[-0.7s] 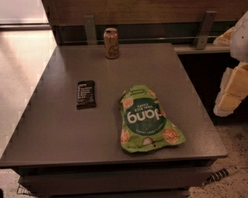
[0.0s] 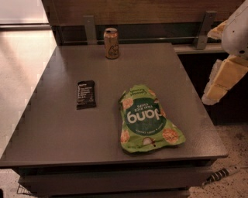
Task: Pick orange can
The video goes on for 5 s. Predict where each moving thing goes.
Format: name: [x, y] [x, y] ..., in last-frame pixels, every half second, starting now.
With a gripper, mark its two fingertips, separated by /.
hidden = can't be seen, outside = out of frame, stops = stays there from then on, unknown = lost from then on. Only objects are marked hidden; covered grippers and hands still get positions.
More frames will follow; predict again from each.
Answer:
robot gripper: [207, 101]/[209, 35] [184, 90]/[200, 37] [166, 71]/[193, 27] [155, 54]/[189, 15] [152, 47]/[186, 11] [140, 46]/[171, 15] [129, 46]/[155, 19] [117, 47]/[139, 24] [108, 49]/[127, 28] [103, 49]/[116, 34] [103, 46]/[108, 37]

